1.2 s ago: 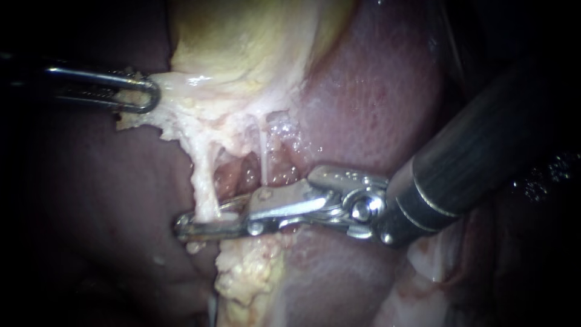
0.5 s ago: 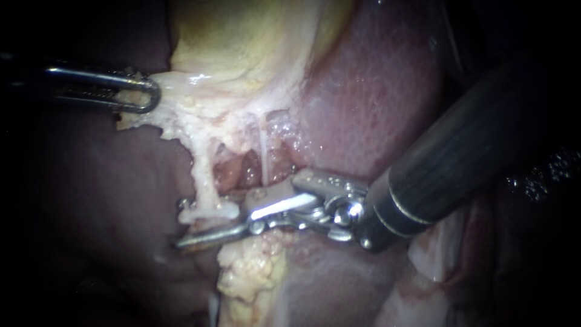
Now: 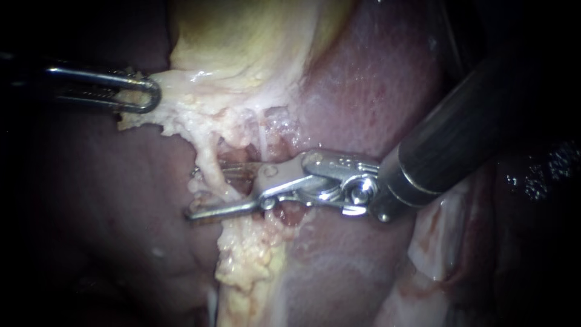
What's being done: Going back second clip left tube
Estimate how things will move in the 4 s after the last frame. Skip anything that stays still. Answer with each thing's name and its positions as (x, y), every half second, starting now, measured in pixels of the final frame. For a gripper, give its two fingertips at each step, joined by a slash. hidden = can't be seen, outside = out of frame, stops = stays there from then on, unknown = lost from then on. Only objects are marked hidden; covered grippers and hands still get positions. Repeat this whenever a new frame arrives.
white surgical clip: (216, 198) (224, 203) (231, 208) (224, 203) (219, 198) (222, 199) (228, 203) (234, 207) (237, 209)
pale tissue tube: (212, 179) (218, 180) (222, 181) (217, 181) (212, 180) (215, 180) (221, 182) (227, 185) (231, 186)
left gripper: (161, 93)/(155, 102) (160, 93)/(154, 102) (159, 93)/(154, 102) (159, 93)/(154, 102) (159, 93)/(154, 102) (161, 93)/(155, 102) (168, 96)/(163, 105) (175, 100)/(170, 108) (180, 102)/(174, 110)
right gripper: (194, 173)/(187, 216) (206, 177)/(205, 222) (215, 182)/(219, 228) (203, 184)/(204, 231) (196, 183)/(196, 230) (211, 175)/(216, 222) (260, 170)/(264, 220) (308, 164)/(311, 219) (338, 161)/(340, 218)

